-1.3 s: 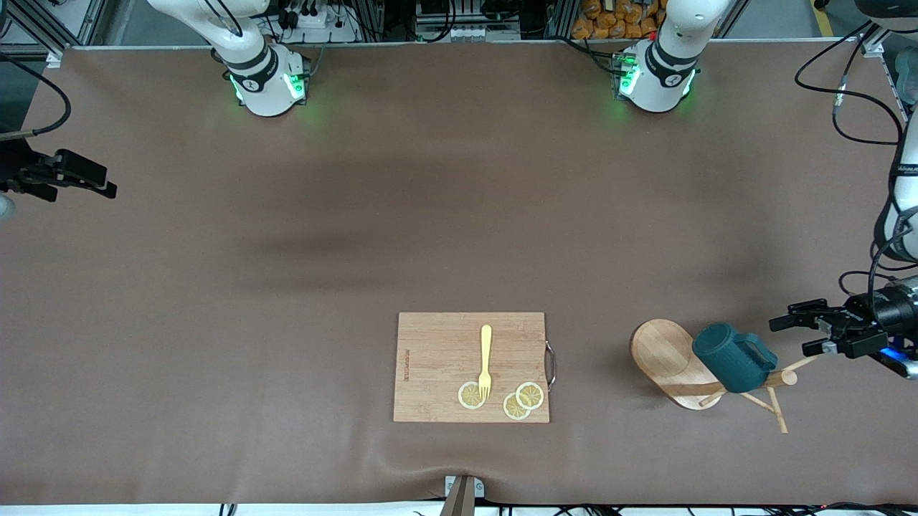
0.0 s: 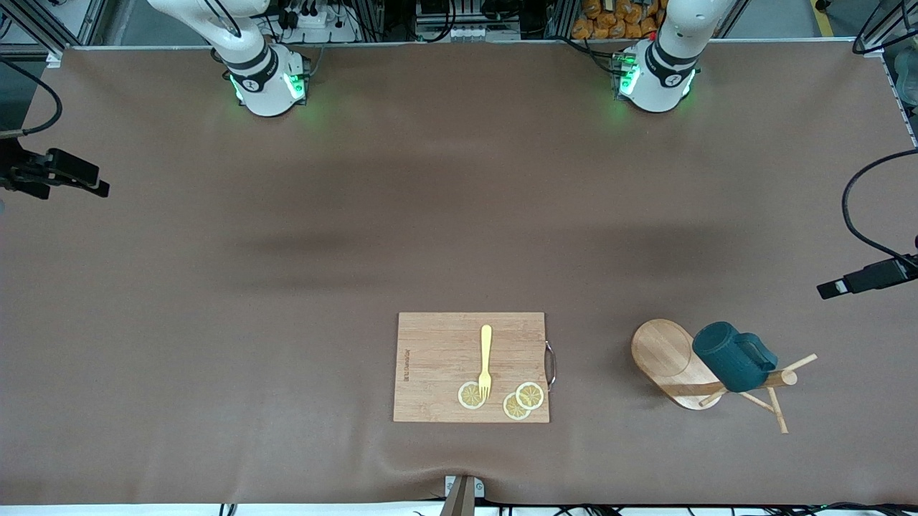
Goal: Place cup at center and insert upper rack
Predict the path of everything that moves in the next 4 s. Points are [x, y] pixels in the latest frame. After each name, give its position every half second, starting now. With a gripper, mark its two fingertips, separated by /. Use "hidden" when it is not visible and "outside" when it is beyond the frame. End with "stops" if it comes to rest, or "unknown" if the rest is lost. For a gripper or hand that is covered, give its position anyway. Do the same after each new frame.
robot's left gripper: [821, 294]/[846, 286] [814, 270]/[867, 268] [809, 251]/[868, 249] [795, 225]/[859, 223] [779, 221]/[843, 221] [765, 210]/[830, 208] [754, 199]/[816, 195] [751, 186]/[812, 181] [750, 177]/[811, 172]
robot's right gripper: [50, 193]/[105, 191] [38, 184]/[94, 182] [38, 181]/[95, 179] [30, 164]/[89, 162] [31, 163]/[90, 161] [33, 163]/[93, 161] [32, 163]/[92, 161] stops

